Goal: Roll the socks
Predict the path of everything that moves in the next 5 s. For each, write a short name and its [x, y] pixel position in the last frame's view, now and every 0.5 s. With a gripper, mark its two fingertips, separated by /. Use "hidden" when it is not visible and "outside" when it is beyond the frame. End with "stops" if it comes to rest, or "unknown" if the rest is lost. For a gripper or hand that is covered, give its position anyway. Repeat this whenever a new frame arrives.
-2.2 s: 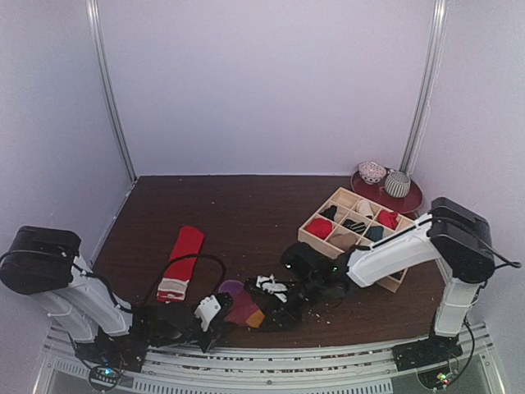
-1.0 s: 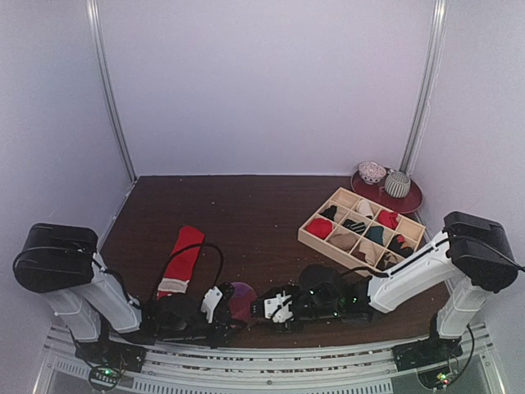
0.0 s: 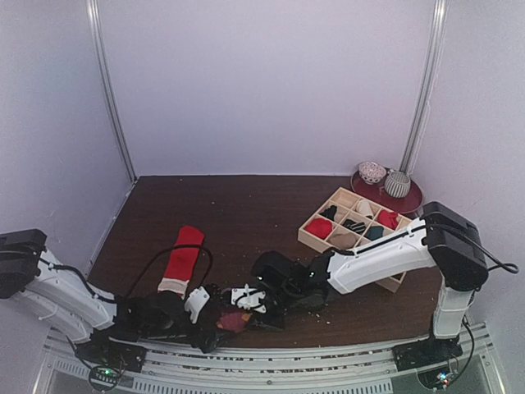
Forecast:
left gripper: [233, 334]/[223, 318] [222, 328]/[207, 318] [220, 330]/[208, 317] [227, 332]/[219, 313] [233, 324]/[227, 316] [235, 321]/[231, 317] [235, 321]/[231, 317] [235, 321]/[231, 317] [234, 322]/[228, 316] [231, 325]/[218, 315] [231, 330]/[222, 317]
right gripper: [246, 325]/[249, 314] [240, 327]/[244, 313] [238, 328]/[242, 312] [239, 328]/[243, 312] [254, 325]/[259, 310] [268, 321]/[277, 309] [255, 322]/[267, 310] [246, 325]/[255, 310] [241, 325]/[249, 309] [236, 324]/[243, 310] [235, 327]/[241, 312]

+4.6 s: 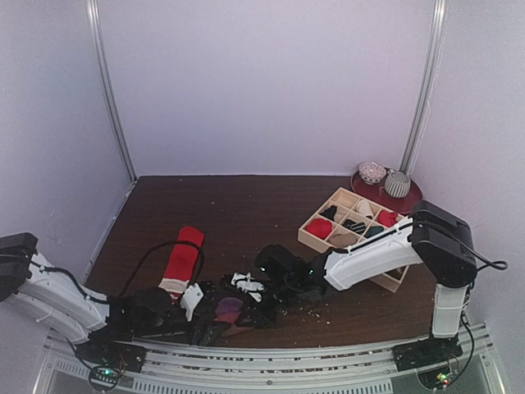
maroon sock with purple and orange patches: [231, 316] [233, 320] [237, 322] [244, 321] [245, 320] [246, 321] [246, 322] [246, 319] [245, 315] stops
left gripper: [231, 325]/[217, 314] [231, 330]/[223, 318] [233, 333]/[228, 320] [241, 328]/[235, 322] [244, 325]/[239, 321] [244, 325]/[239, 321] [244, 325]/[240, 321] [243, 327]/[237, 318] [239, 331]/[231, 313] [244, 330]/[235, 310] [245, 329]/[239, 311]
right gripper: [235, 324]/[243, 310] [235, 327]/[241, 312] [239, 329]/[243, 314] [259, 324]/[265, 316] [264, 337]/[260, 323] [260, 336]/[256, 321] [257, 333]/[253, 318] [256, 328]/[255, 315] [254, 324]/[260, 311] stops

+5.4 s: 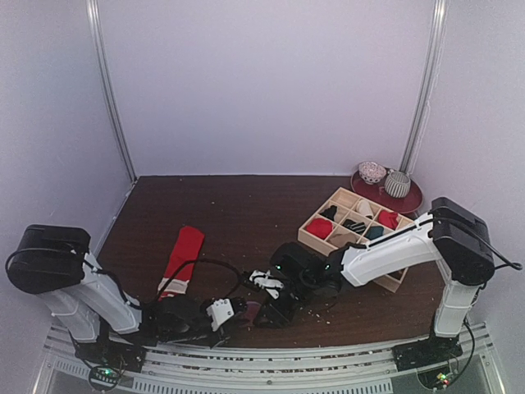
maroon sock with purple and orange patches: [247, 314] [259, 313] [259, 314] [253, 312] [248, 312] [249, 313] [252, 313] [263, 310] [268, 309] stops
left gripper: [249, 322]/[244, 312] [255, 319]/[248, 309] [257, 318]/[250, 310] [251, 321]/[243, 307] [244, 325]/[235, 307] [247, 327]/[242, 310] [254, 321]/[250, 310] [262, 315]/[256, 306] [266, 313]/[259, 305] stops
right gripper: [254, 323]/[260, 310] [277, 325]/[280, 311] [270, 326]/[268, 312] [257, 321]/[262, 309] [252, 321]/[258, 308] [250, 320]/[255, 307] [255, 317]/[260, 305] [287, 286]/[302, 294] [290, 281]/[309, 294] [278, 305]/[288, 310] [273, 311]/[282, 313]

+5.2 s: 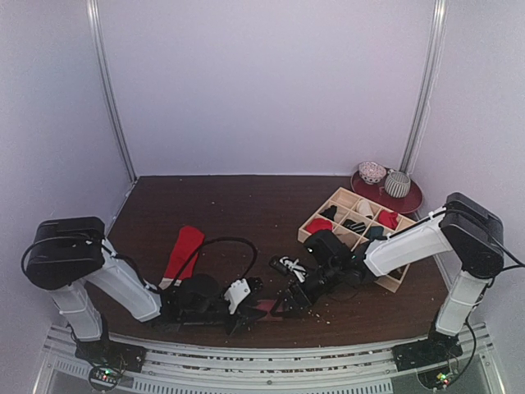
maroon sock with purple and orange patches: [269, 309] [270, 309] [272, 303] [289, 259] [339, 207] [368, 192] hidden hidden hidden hidden hidden
left gripper: [267, 313]/[260, 305] [268, 313]/[261, 304] [258, 314]/[251, 305] [233, 295]/[224, 291] [229, 253]/[219, 254] [233, 238]/[222, 239] stops
right gripper: [272, 313]/[280, 314] [268, 311]/[276, 313] [272, 300]/[278, 303] [294, 254]/[300, 258] [343, 206]/[348, 213] [384, 202]/[389, 211] [407, 218]/[410, 228] [410, 223]/[413, 233] [407, 228]/[411, 237] [403, 226]/[408, 235] [399, 222]/[404, 233]

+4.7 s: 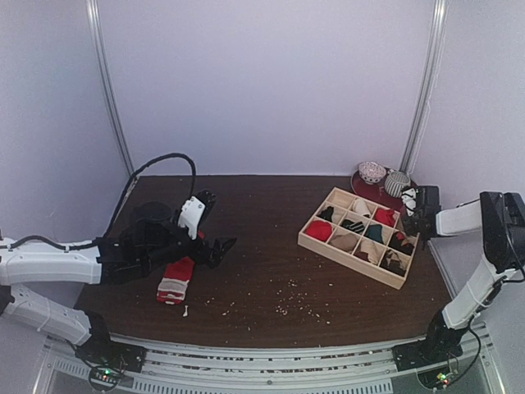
wooden compartment box: [360, 237] [359, 237] [350, 238] [328, 242] [318, 244] stops
left gripper: [237, 238]/[226, 240] [236, 238]/[225, 239] [234, 238]/[223, 239] [232, 237]/[221, 238] [229, 236]/[218, 238] stops
right gripper: [402, 222]/[407, 232] [396, 222]/[402, 233] [387, 222]/[393, 233] [371, 221]/[377, 234] [363, 220]/[370, 233] [362, 218]/[369, 232] [364, 218]/[371, 231] [368, 218]/[372, 232] [370, 219]/[372, 234] [370, 214]/[372, 227] [367, 211]/[369, 221]

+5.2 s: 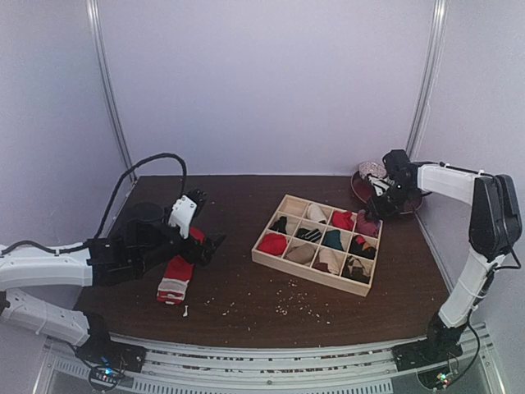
left gripper: [226, 235]/[216, 236] [227, 237]/[217, 238] [227, 238]/[217, 239] [227, 238]/[217, 239] [222, 239]/[214, 237] [209, 240]/[205, 228] [195, 240]/[197, 220] [181, 246]/[180, 222] [168, 263]/[164, 241] [169, 281]/[166, 263] [175, 285]/[176, 271]
right gripper: [366, 211]/[368, 220] [362, 216]/[366, 224] [360, 217]/[365, 225] [359, 217]/[364, 224] [359, 212]/[365, 219] [348, 203]/[357, 211] [337, 193]/[350, 203] [253, 254]/[271, 263] [194, 296]/[216, 302] [193, 279]/[212, 292] [204, 267]/[224, 283]

